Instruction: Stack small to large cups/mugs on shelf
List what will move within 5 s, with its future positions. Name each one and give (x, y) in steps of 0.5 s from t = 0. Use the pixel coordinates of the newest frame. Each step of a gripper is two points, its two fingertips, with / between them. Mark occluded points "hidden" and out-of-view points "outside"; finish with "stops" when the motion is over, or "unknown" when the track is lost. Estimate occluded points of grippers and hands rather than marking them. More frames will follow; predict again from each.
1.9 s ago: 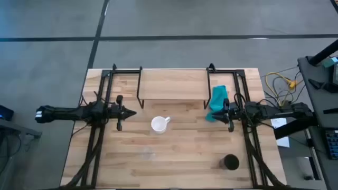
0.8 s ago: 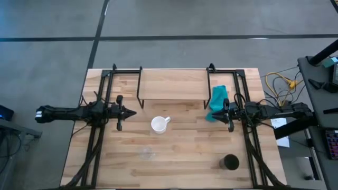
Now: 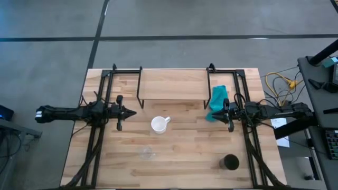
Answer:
robot's left gripper: (137, 114)/(137, 114) (137, 114)/(137, 114) (137, 114)/(137, 114) (137, 113)/(137, 113) (133, 104)/(133, 104) (137, 97)/(137, 97) (145, 98)/(145, 98) (144, 96)/(144, 96) (140, 93)/(140, 93) stops
robot's right gripper: (212, 117)/(211, 115) (212, 116)/(212, 114) (212, 112)/(212, 110) (215, 109)/(215, 108) (214, 108)/(213, 106) (213, 106)/(213, 104) (225, 120)/(225, 118) (228, 140)/(229, 136) (233, 152)/(234, 146) (235, 158)/(235, 153) (231, 157)/(232, 152)

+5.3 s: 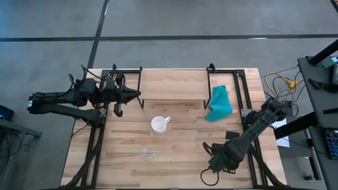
black tumbler cup: (229, 162) (229, 162) (229, 162) (225, 157) (215, 145) (207, 121) (200, 97) (194, 83) stops
robot's left gripper: (141, 92)/(141, 92) (140, 92)/(140, 92) (139, 92)/(139, 92) (139, 92)/(139, 92) (139, 91)/(139, 91) (140, 88)/(140, 88) (146, 76)/(146, 76) (148, 74)/(148, 74) (167, 69)/(167, 69) (176, 76)/(176, 76) (176, 71)/(176, 71)
robot's right gripper: (231, 157)/(231, 151) (231, 155)/(232, 150) (230, 155)/(231, 152) (229, 152)/(229, 152) (217, 137)/(217, 137) (203, 97)/(203, 97) (205, 80)/(205, 80) (205, 77)/(205, 77) (201, 80)/(201, 80) stops

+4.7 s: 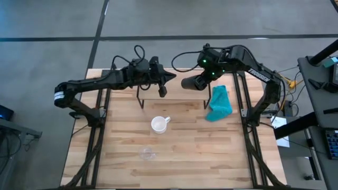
robot's left gripper: (176, 74)/(176, 74) (176, 72)/(176, 72) (181, 76)/(182, 79) (185, 82)/(185, 86) (186, 81)/(187, 85) (189, 82)/(190, 85) (190, 81)/(191, 84) stops

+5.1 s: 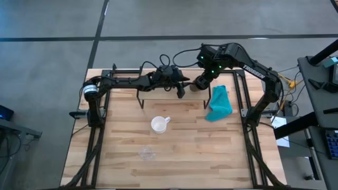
robot's left gripper: (190, 79)/(191, 82) (189, 78)/(191, 81) (189, 78)/(191, 81) (189, 78)/(191, 81) (189, 78)/(190, 80) (189, 77)/(190, 80) (179, 76)/(180, 79) (160, 91)/(161, 95) (163, 111)/(164, 115) (164, 125)/(166, 128) (165, 127)/(166, 130)
robot's right gripper: (204, 80)/(205, 80) (202, 78)/(202, 78) (199, 75)/(200, 75) (200, 76)/(200, 75) (199, 76)/(200, 75) (199, 75)/(201, 72) (203, 72)/(205, 70) (198, 96)/(199, 93) (196, 113)/(197, 111) (197, 122)/(198, 119) (197, 123)/(198, 120)

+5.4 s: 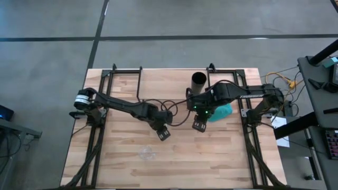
white mug: hidden hidden (164, 122) (168, 99) (167, 87) (173, 87) (176, 84) stops
robot's left gripper: (163, 128)/(165, 131) (163, 129)/(163, 130) (162, 128)/(162, 128) (166, 104)/(166, 104) (165, 91)/(165, 91) (171, 89)/(171, 89) (174, 85)/(174, 85) (174, 87)/(174, 87) (175, 87)/(175, 87) (176, 85)/(176, 87) (171, 89)/(171, 90)
robot's right gripper: (196, 123)/(197, 120) (196, 123)/(197, 120) (195, 122)/(196, 120) (195, 122)/(196, 120) (199, 113)/(200, 111) (199, 99)/(201, 97) stops

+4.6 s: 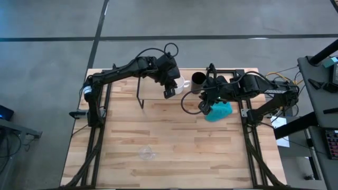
small clear cup: (147, 153) (147, 153) (147, 153) (147, 153) (147, 153) (147, 153) (147, 153) (147, 153) (145, 150) (142, 147) (144, 129)
robot's left gripper: (177, 85)/(177, 86) (166, 92)/(166, 93) (154, 113)/(154, 115) (143, 129)/(143, 131) (149, 141)/(148, 143) (150, 144)/(149, 145) (151, 149)/(150, 150) (152, 149)/(151, 151) (152, 149)/(151, 151) (148, 147)/(148, 147) (147, 121)/(147, 121)
robot's right gripper: (199, 97)/(201, 95) (199, 97)/(201, 95) (198, 101)/(200, 99) (194, 111)/(195, 108) (193, 122)/(194, 118) (185, 135)/(186, 132) (185, 138)/(186, 135) (185, 138)/(185, 135) (185, 138)/(185, 135) (185, 138)/(185, 135) (183, 130)/(184, 126)

